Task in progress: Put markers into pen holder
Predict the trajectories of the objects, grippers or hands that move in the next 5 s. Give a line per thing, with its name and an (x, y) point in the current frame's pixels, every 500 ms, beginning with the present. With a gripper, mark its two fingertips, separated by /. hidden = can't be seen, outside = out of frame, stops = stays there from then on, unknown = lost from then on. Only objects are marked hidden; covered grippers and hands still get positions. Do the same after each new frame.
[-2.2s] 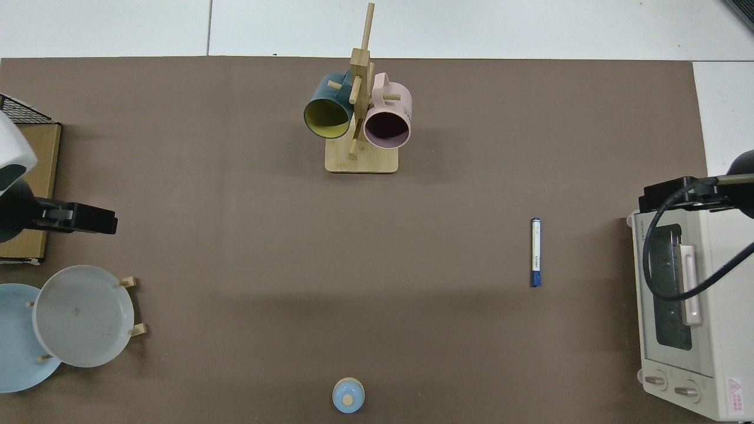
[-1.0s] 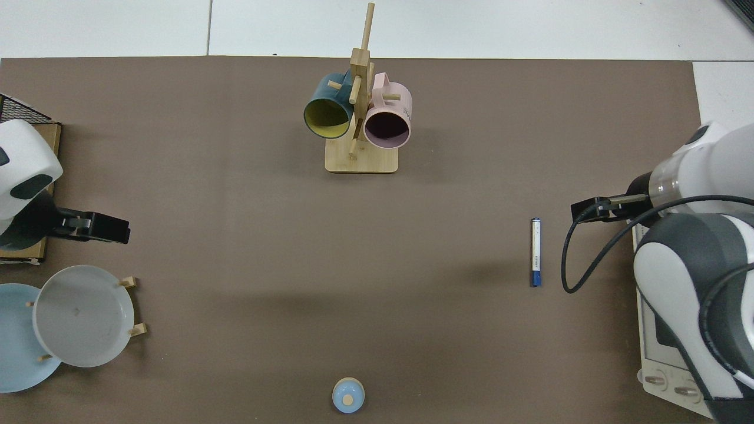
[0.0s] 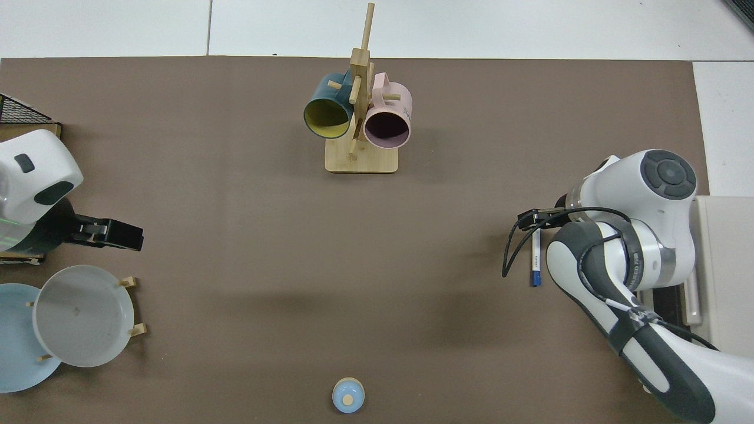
white marker with blue cap: (536, 252) (536, 252) (536, 252) (533, 250) (515, 239) (472, 229) (414, 225) (358, 227) (324, 241) (309, 242) (304, 246)
robot's left gripper: (138, 244)/(78, 239) (140, 245)/(80, 240) (140, 245)/(81, 240) (140, 243)/(80, 238) (143, 235)/(86, 221) (143, 246)/(105, 202) (160, 252)/(142, 197) (207, 257)/(191, 200) (257, 278)/(240, 223) (277, 282)/(259, 230) (280, 280)/(265, 235)
robot's right gripper: (566, 226)/(525, 227) (557, 227)/(519, 228) (552, 232)/(523, 232) (539, 232)/(532, 232) (521, 217)/(513, 216) (485, 205)/(477, 201) (438, 210)/(432, 202) (384, 220)/(380, 211) (354, 234)/(349, 224) (344, 234)/(340, 224) (336, 240)/(333, 231)

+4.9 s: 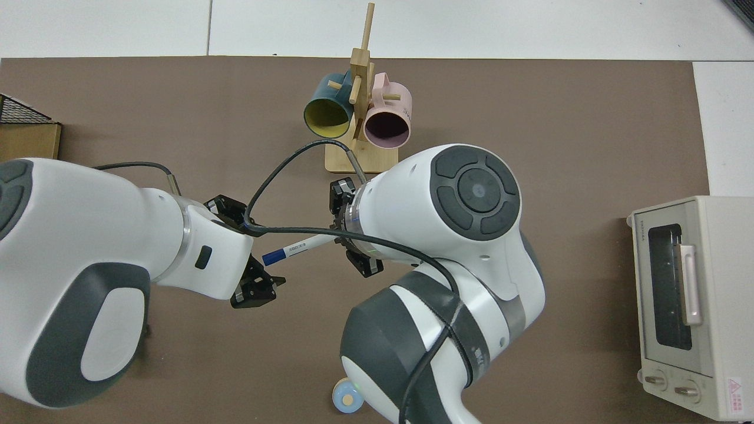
white marker with blue cap: (305, 245) (299, 248) (299, 250) (298, 248) (283, 239) (235, 231) (165, 229) (84, 223) hidden hidden hidden
robot's left gripper: (280, 281)/(264, 234) (281, 279)/(266, 237) (283, 268)/(277, 252) (282, 264)/(278, 254) (256, 258)/(252, 248) (210, 249)/(205, 238) (136, 250)/(131, 240) (37, 242)/(32, 231) outside outside outside
robot's right gripper: (339, 239)/(335, 229) (335, 242)/(332, 232) (335, 244)/(332, 234) (337, 247)/(331, 230) (392, 250)/(361, 202) (519, 211)/(467, 191) (592, 191)/(533, 197) (650, 206)/(585, 215) (664, 205)/(599, 213) stops

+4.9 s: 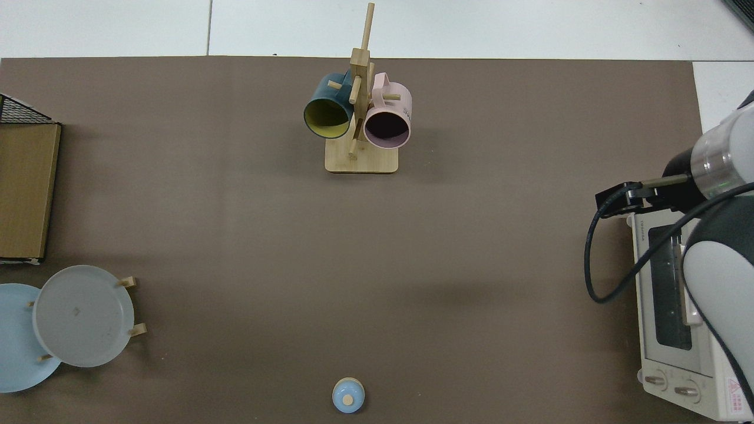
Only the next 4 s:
robot's left gripper: outside outside outside outside outside (59, 212)/outside (122, 194)/(59, 194) stops

